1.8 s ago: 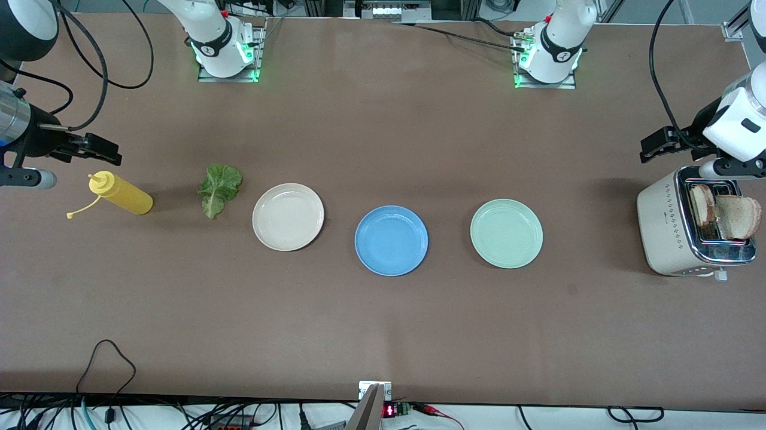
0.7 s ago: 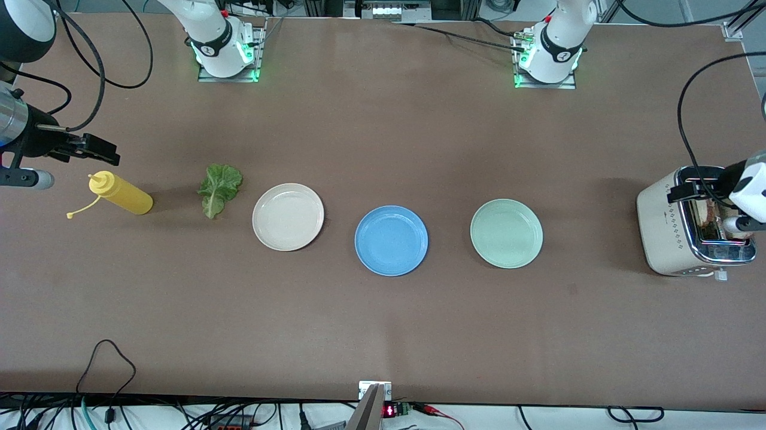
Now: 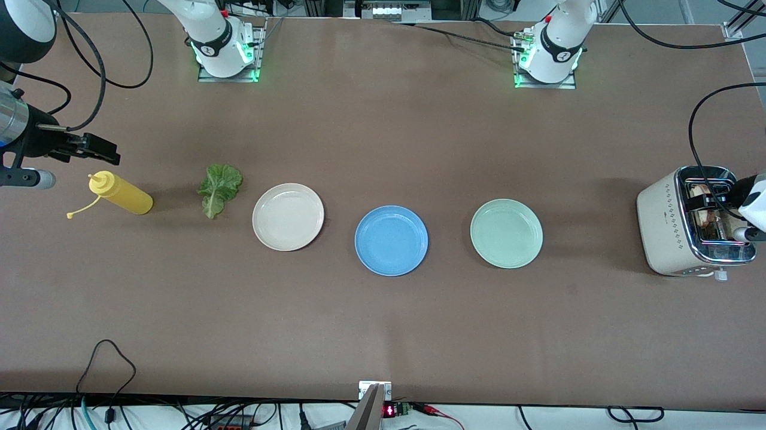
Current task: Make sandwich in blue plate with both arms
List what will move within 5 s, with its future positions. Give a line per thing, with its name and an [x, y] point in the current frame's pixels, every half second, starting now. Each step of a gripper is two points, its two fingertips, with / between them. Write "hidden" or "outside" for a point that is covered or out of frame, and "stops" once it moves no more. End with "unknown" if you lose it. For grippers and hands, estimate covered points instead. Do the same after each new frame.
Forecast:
bread slice: [703, 207] [703, 207] [701, 204] [618, 200] [507, 215] [418, 224] [384, 227] [382, 232] [390, 239] stops
green lettuce leaf: [219, 189] [219, 189] [219, 189] [219, 189] [219, 189] [219, 189] [221, 187] [221, 187] [216, 188] [254, 195] [320, 206]
robot's left gripper: [687, 208]/[718, 207] [695, 206]/[708, 205] [724, 198]/[728, 198] [662, 179]/[666, 180] [508, 217]/[511, 217] [411, 218]/[413, 218] [384, 224]/[386, 224] [385, 227]/[389, 226] [394, 239]/[416, 238] [451, 248]/[478, 251] [544, 248]/[581, 253]
robot's right gripper: [71, 158]/[116, 161] [92, 164]/[135, 163] [131, 187]/[169, 186] [167, 199]/[200, 197] [184, 208]/[215, 207] [195, 207]/[224, 204] [205, 207]/[216, 206] [208, 209]/[210, 209] [195, 212]/[197, 212] [233, 210]/[235, 210] [295, 211]/[296, 212]

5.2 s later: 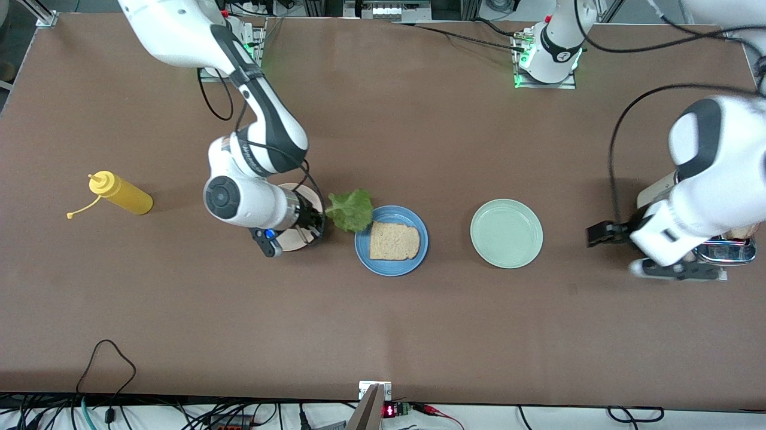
green lettuce leaf: [348, 210] [382, 237] [391, 235] stops
robot's left gripper: [588, 242]/[630, 245] [646, 182]/[692, 181] [633, 170]/[679, 169] [627, 162]/[671, 161] [628, 161]/[673, 160] [657, 172]/[703, 169] [706, 193]/[751, 194] [716, 201]/[760, 204] stops
robot's right gripper: [320, 217]/[321, 219] [353, 239]/[354, 241] [365, 236]/[367, 242] [361, 226]/[370, 249] [340, 217]/[356, 243] [277, 206]/[303, 228] [216, 182]/[247, 195] [151, 157]/[187, 158] [85, 163]/[122, 149] [36, 182]/[70, 157] [62, 187]/[85, 159]

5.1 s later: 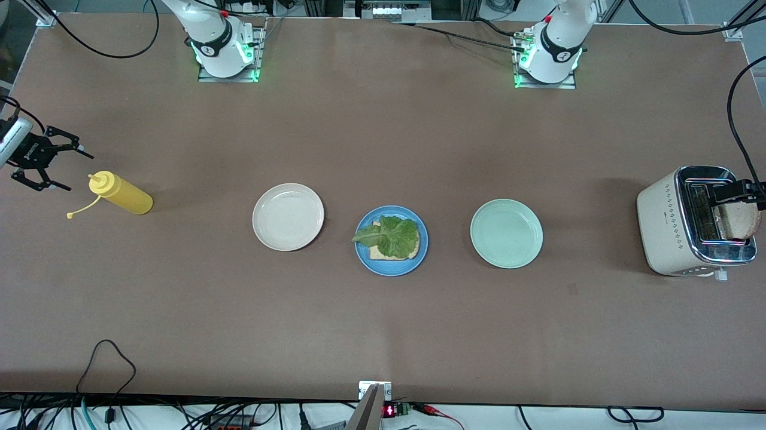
yellow squeeze bottle: [122, 192] [122, 192] [122, 192] [123, 195] [125, 199] [127, 203] [139, 219] [165, 223] [242, 215] [279, 214] [317, 213]
robot's right gripper: [71, 188]/[91, 159] [81, 197]/[100, 168] [104, 208]/[120, 180] [115, 215]/[130, 187] [127, 219]/[141, 191] [140, 220]/[149, 200] [148, 238]/[155, 217] [165, 240]/[176, 217] [221, 225]/[234, 203] [275, 210]/[288, 190] [307, 222]/[317, 203]

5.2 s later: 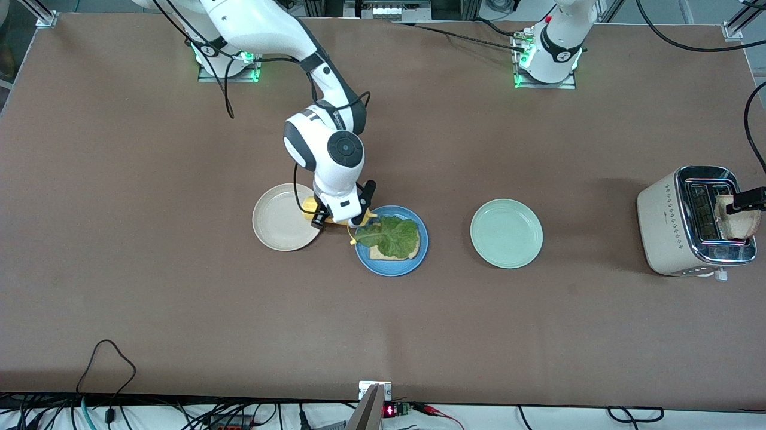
bread slice: [737, 216] [736, 216] [735, 216] [699, 217] [599, 218] [500, 219] [425, 230] [389, 235] [386, 236] [386, 238] [393, 239]
yellow squeeze bottle: [334, 213] [295, 211] [241, 206] [196, 201] [167, 194] [139, 187] [126, 187] [121, 191] [129, 192] stops
robot's left gripper: [729, 210]/outside [731, 206]/outside [726, 210]/[744, 215] [740, 214]/[745, 215] [687, 191]/[693, 193] [509, 207]/[514, 209] [421, 227]/[425, 228] [392, 230]/[395, 230] [389, 232]/[391, 232] [389, 233]/[392, 233] [392, 230]/[411, 231]
robot's right gripper: [317, 223]/[326, 204] [301, 233]/[311, 214] [233, 231]/[245, 208] [168, 212]/[173, 185] [128, 197]/[129, 172] [145, 201]/[146, 179] [148, 204]/[150, 183] [137, 208]/[140, 187] [138, 213]/[143, 184] [134, 214]/[141, 185] [121, 213]/[128, 183]

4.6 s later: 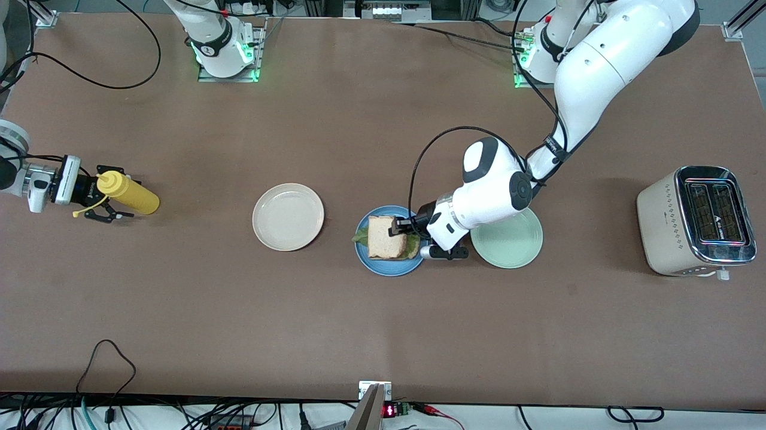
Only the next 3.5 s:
robot's left gripper: [389, 233]/[393, 233] [394, 230]/[413, 231] [409, 234]/[433, 235] [443, 226]/[471, 230] [520, 228]/[557, 232] [626, 215]/[672, 216] [647, 166]/[698, 167] [641, 159]/[689, 158]
robot's right gripper: [134, 214]/[140, 184] [118, 213]/[125, 183] [85, 206]/[93, 174] [29, 191]/[43, 155] [42, 177]/[73, 143] [98, 156]/[140, 145] [99, 154]/[142, 152] [84, 153]/[129, 151]

